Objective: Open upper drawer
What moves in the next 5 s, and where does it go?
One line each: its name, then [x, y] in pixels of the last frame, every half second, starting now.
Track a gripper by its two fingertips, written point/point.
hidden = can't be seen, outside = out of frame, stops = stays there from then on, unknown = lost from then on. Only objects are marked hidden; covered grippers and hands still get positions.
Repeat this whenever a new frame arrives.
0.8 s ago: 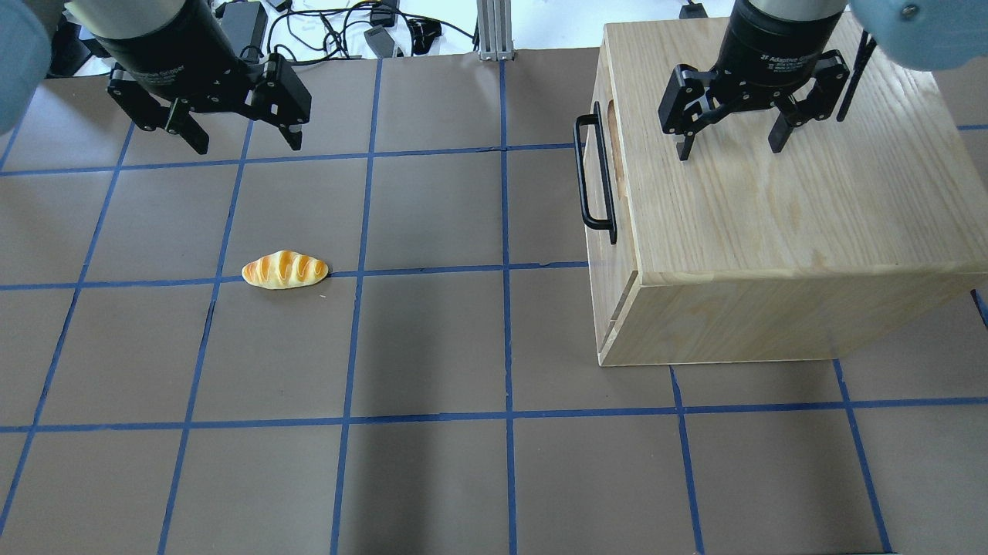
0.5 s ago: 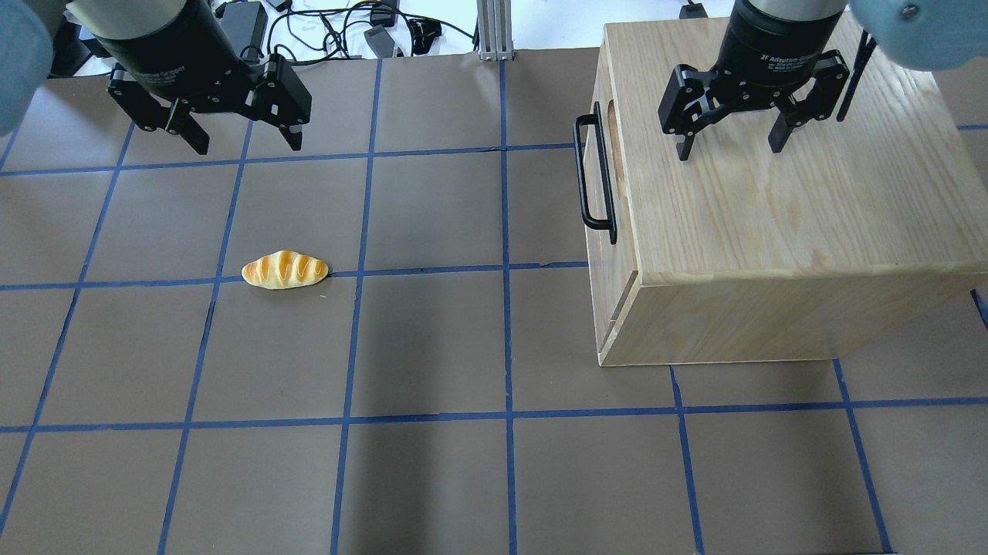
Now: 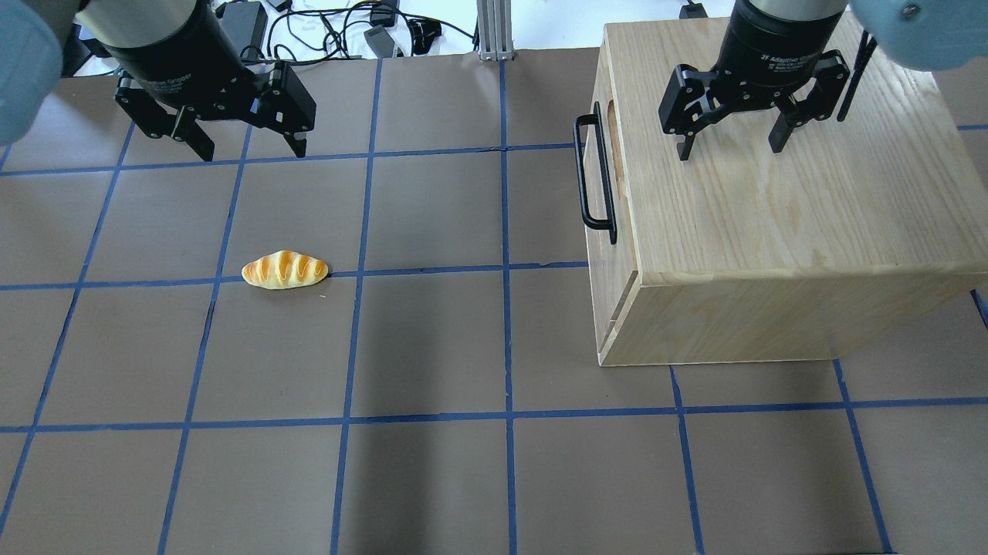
robot's left gripper: [215, 154]/[299, 150] [218, 161]/[302, 158] [221, 159]/[304, 156] [271, 150]/[347, 138] [418, 147]/[482, 122] [506, 172]/[569, 143] [524, 183]/[585, 153] [527, 189]/[587, 161] [535, 191]/[595, 163] [531, 190]/[591, 165] [513, 187]/[574, 168]

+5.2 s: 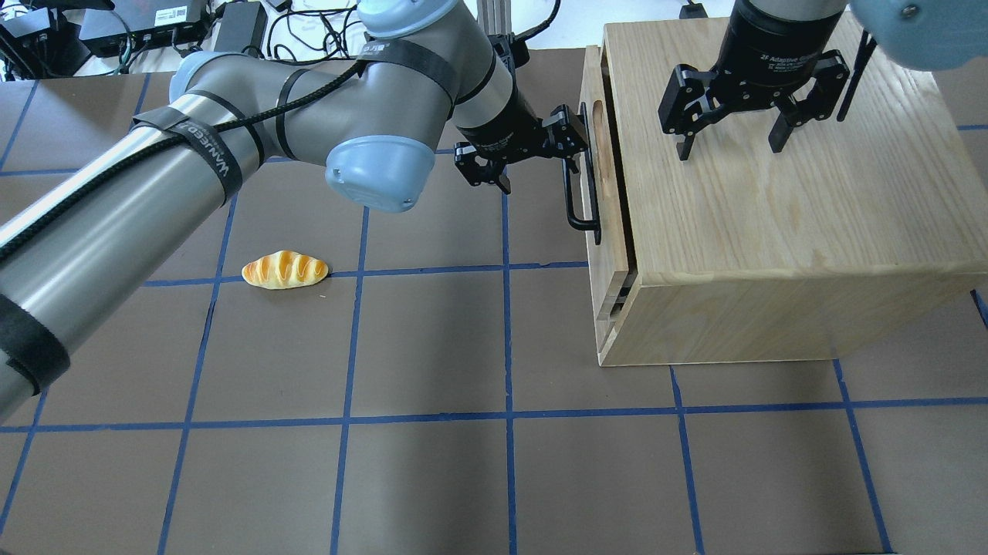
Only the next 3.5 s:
wooden upper drawer with black handle: [716, 182] [697, 183] [673, 184] [651, 185] [628, 186] [607, 187] stops
robot's left gripper: [511, 187]/[572, 168] [495, 187]/[557, 169] [464, 179]/[524, 161] [444, 182]/[504, 167] [405, 169]/[466, 153] [372, 165]/[432, 147] [358, 165]/[419, 147] [265, 165]/[337, 161]

